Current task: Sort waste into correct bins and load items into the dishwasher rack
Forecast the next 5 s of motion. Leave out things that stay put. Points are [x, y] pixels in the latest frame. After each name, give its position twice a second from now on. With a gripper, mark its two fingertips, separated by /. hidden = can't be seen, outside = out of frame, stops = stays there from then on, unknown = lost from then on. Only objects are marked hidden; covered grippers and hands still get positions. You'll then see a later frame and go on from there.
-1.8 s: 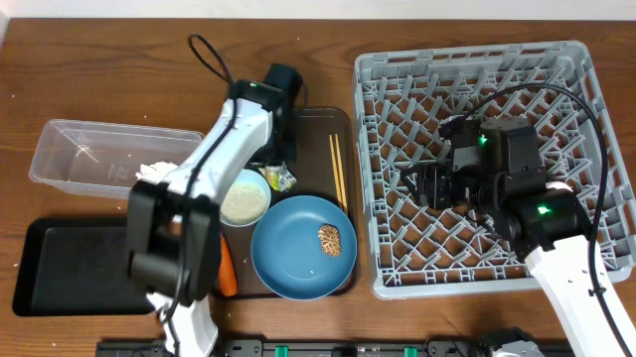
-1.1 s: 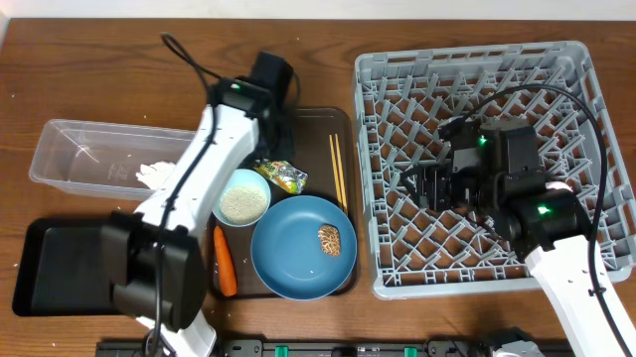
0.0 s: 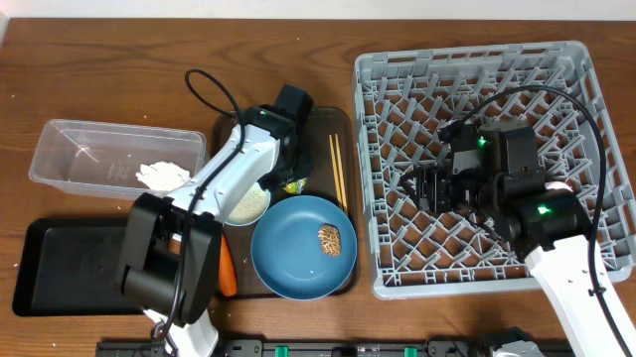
yellow foil wrapper: [284, 178] [295, 177] [235, 138] [159, 170] [156, 176] [147, 172] stops
small light blue bowl: [240, 196] [240, 196] [240, 196] [240, 196] [240, 196] [240, 196] [240, 196] [234, 196] [188, 209] [142, 222] [108, 235]
white rice: [242, 202] [242, 202] [242, 202] [242, 202] [242, 202] [242, 202] [242, 202] [235, 203] [190, 214] [144, 226] [114, 254]
robot's left gripper: [281, 185]/[295, 176] [287, 188]/[288, 188] [208, 146]/[208, 145] [149, 181]/[153, 172] [158, 180]/[186, 150] [251, 189]/[270, 185] [259, 195]/[274, 194] [262, 199]/[263, 199] [248, 188]/[249, 188] [172, 199]/[173, 198] [120, 218]/[120, 217]
robot's right gripper: [403, 178]/[433, 174] [402, 179]/[434, 174] [402, 178]/[434, 174] [403, 177]/[436, 172] [405, 175]/[440, 170] [405, 174]/[442, 170] stops

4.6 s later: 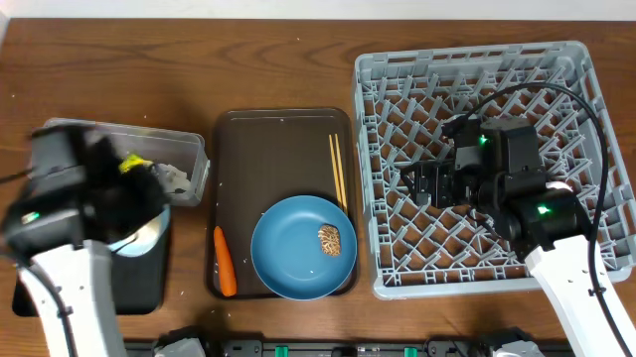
small light blue bowl: [136, 224] [106, 235] [93, 237] [94, 242] [100, 246] [120, 209] [217, 177] [331, 147] [409, 139] [434, 163] [424, 165]
white rice: [138, 227] [114, 257] [116, 274] [117, 278] [114, 280] [112, 280] stops
robot's left gripper: [164, 204]/[165, 203] [118, 221]/[118, 220] [83, 230]/[83, 229] [96, 231]/[95, 231] [100, 235]/[100, 235] [123, 212]/[122, 212] [218, 123]/[218, 123] [363, 116]/[363, 116] [416, 140]/[417, 140] [441, 162]/[441, 162] [425, 157]/[425, 156]
robot's right gripper: [403, 171]/[443, 166] [403, 170]/[443, 165] [402, 168]/[444, 162] [401, 165]/[444, 160] [401, 165]/[444, 160] [401, 164]/[444, 159] [431, 149]/[472, 153] [475, 145]/[516, 161] [479, 151]/[522, 168] [480, 155]/[523, 172] [480, 160]/[524, 178]

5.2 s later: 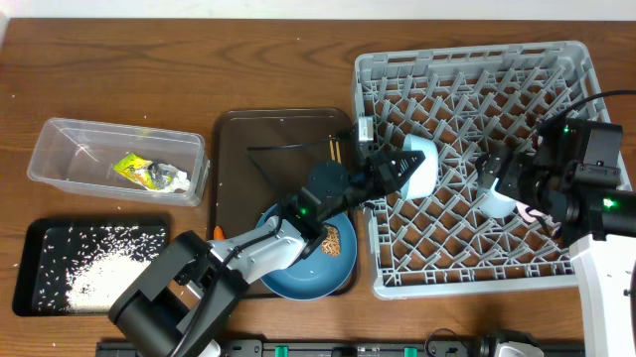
small light blue bowl: [419, 167] [412, 167] [405, 167] [407, 167] [399, 169] [405, 167] stops
carrot: [225, 262] hidden hidden hidden [225, 262] [225, 262] [225, 262] [225, 262] [225, 262] [230, 260] [192, 252]
robot's left gripper: [424, 155]/[424, 154] [422, 158]/[423, 157] [408, 157]/[413, 146] [397, 156]/[406, 145] [373, 154]/[386, 143] [366, 161]/[382, 151] [287, 180]/[311, 171] [225, 261]/[253, 247] [212, 276]/[236, 260] [230, 266]/[235, 262] [203, 253]/[208, 249]

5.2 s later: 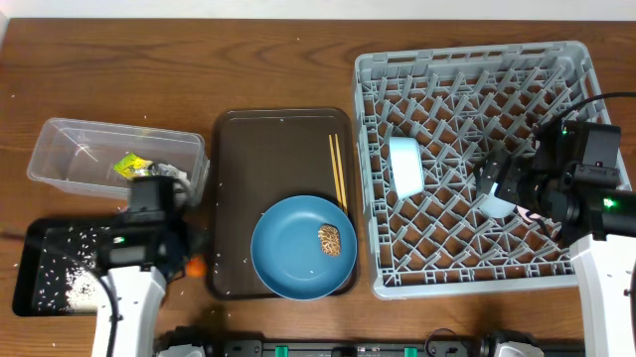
carrot: [177, 249] [126, 259] stops
dark blue plate: [303, 247] [303, 247] [303, 247] [303, 247] [299, 244] [289, 236] [268, 222] [268, 222] [260, 228] [255, 229] [243, 206]
brown mushroom: [329, 239] [329, 239] [329, 239] [329, 239] [326, 237] [316, 231] [295, 216] hidden hidden hidden hidden
robot's left gripper: [175, 257]/[179, 251] [129, 270]/[130, 263] [138, 272]/[145, 236] [192, 218]/[214, 197] [281, 238]/[282, 238] [262, 215]/[263, 215] [241, 189]/[252, 188] [283, 246]/[310, 251] [286, 263]/[302, 267] [293, 252]/[294, 252] [313, 214]/[314, 214]

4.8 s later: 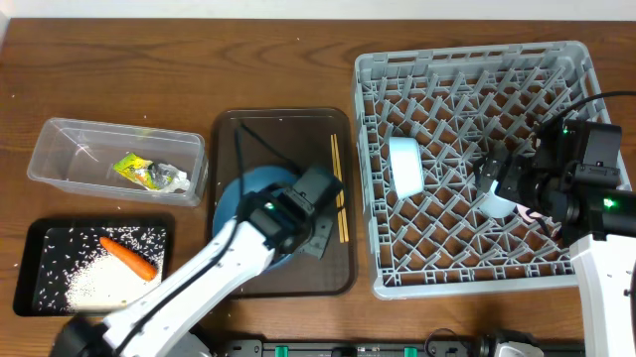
dark blue plate: [264, 219] [212, 185] [109, 232] [102, 222] [94, 217] [113, 194] [175, 137] [238, 79] [351, 26] [412, 36] [428, 54]
brown mushroom: hidden hidden [121, 261] [118, 248] [111, 243] [102, 253] [100, 272] [98, 291] stops
robot's left gripper: [308, 231]/[309, 232] [255, 186]/[256, 185] [138, 198]/[138, 197] [117, 199]/[117, 198] [108, 193]/[108, 193] [88, 212]/[88, 212] [117, 183]/[117, 183] [243, 103]/[243, 103] [372, 36]/[373, 37] [424, 42]/[425, 42] [442, 56]/[443, 57]
robot's right gripper: [477, 164]/[525, 182] [477, 164]/[525, 183] [477, 164]/[525, 182] [477, 167]/[525, 185] [477, 168]/[525, 186] [476, 169]/[525, 187] [477, 167]/[525, 185] [480, 165]/[527, 185] [500, 164]/[546, 191] [508, 166]/[552, 199] [507, 171]/[551, 204]

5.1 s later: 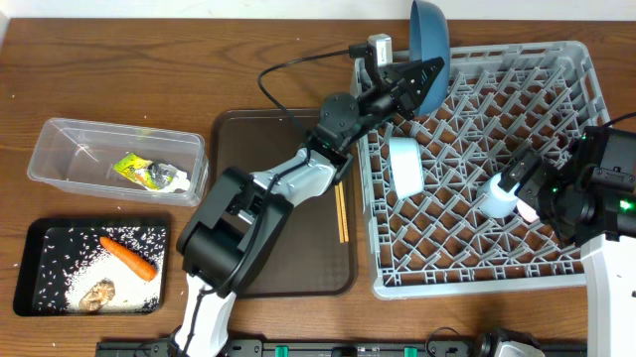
dark blue plate: [429, 58] [426, 59] [427, 61] [435, 71] [423, 81] [407, 92] [395, 96] [389, 100] stops
robot's left gripper: [443, 58]/[444, 58] [439, 55]/[440, 55] [443, 58]/[443, 58] [452, 67]/[453, 67] [433, 69]/[437, 66] [414, 74]/[422, 68] [390, 78]/[405, 68] [365, 91]/[394, 76] [307, 116]/[345, 103] [261, 186]/[297, 176] [150, 211]/[202, 182]
robot's right gripper: [507, 172]/[551, 205] [507, 172]/[551, 206] [507, 173]/[551, 206] [507, 173]/[551, 207] [508, 174]/[553, 208] [509, 174]/[553, 208] [509, 174]/[553, 208] [509, 174]/[553, 208] [509, 174]/[553, 208] [439, 170]/[472, 172] [310, 184]/[339, 170]

